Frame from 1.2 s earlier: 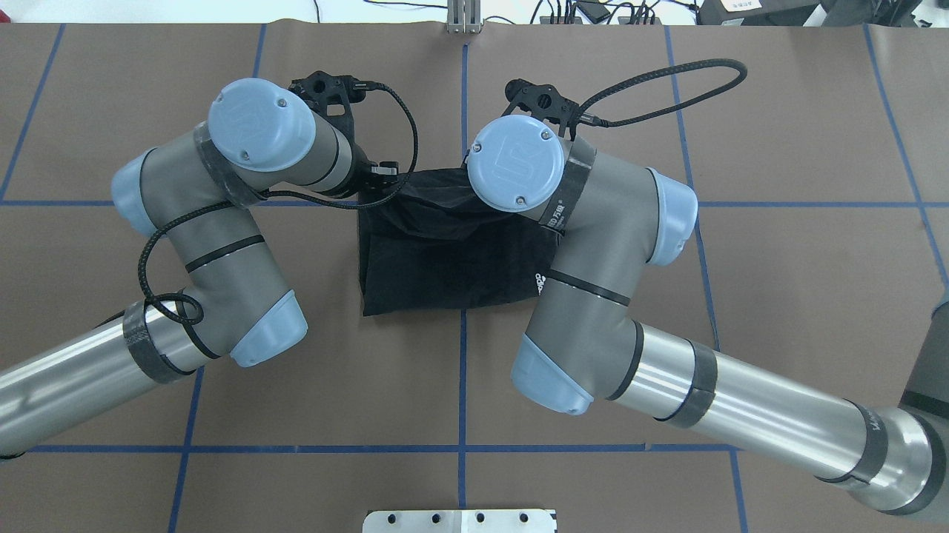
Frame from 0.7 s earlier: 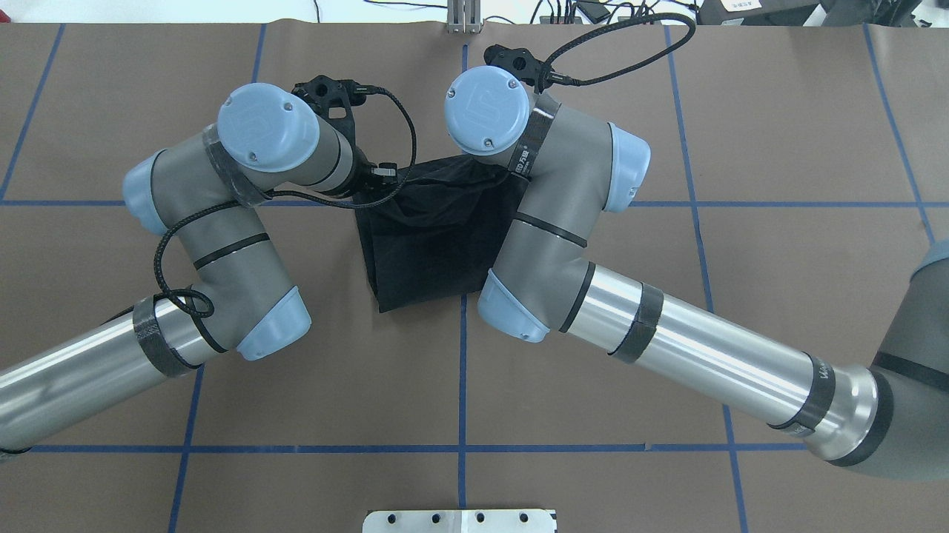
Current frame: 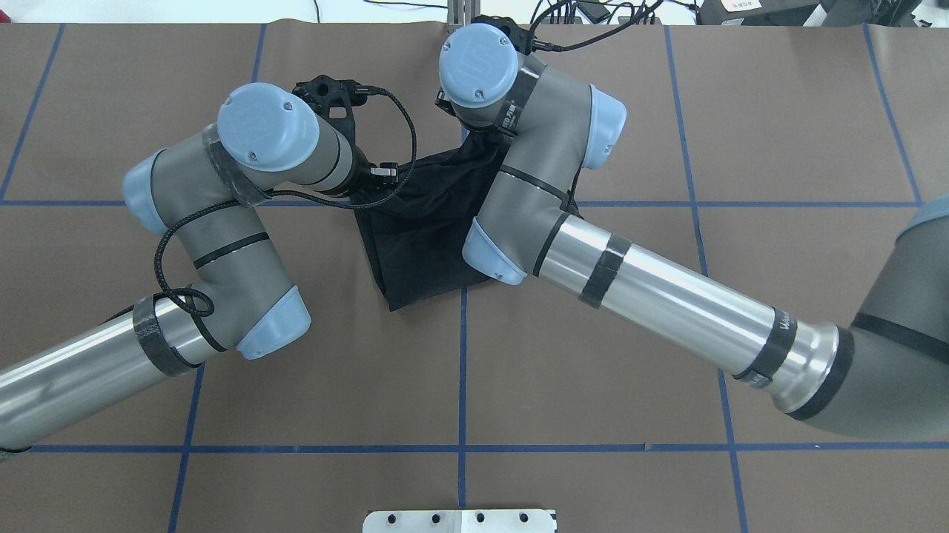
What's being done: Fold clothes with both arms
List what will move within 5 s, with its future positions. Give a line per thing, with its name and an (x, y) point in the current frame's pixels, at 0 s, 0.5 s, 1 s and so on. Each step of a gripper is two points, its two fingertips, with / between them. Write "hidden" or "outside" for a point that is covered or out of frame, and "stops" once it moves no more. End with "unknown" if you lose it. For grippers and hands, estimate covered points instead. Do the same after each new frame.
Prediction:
robot's left gripper: (367, 186)/(374, 186) (330, 165)/(385, 170) (294, 156)/(350, 168) (289, 154)/(344, 167) (288, 151)/(343, 163) (279, 148)/(335, 160) (259, 155)/(316, 167) (242, 156)/(300, 168) (157, 144)/(221, 149) outside/(63, 134) outside
robot's right gripper: (476, 120)/(493, 126) (442, 85)/(496, 102) (444, 149)/(497, 161) (451, 186)/(474, 189) (461, 173)/(461, 173) (453, 136)/(453, 136) (461, 99)/(461, 99) (476, 77)/(476, 77) (534, 59)/(565, 62) (701, 78)/(765, 73) (897, 136)/outside

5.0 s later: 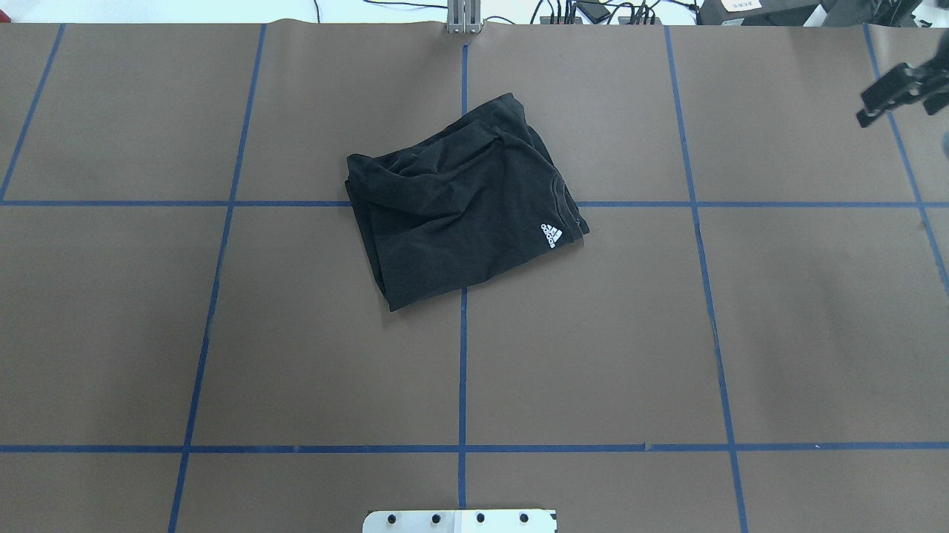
robot's right gripper: (878, 128)/(940, 115) outside outside outside stops

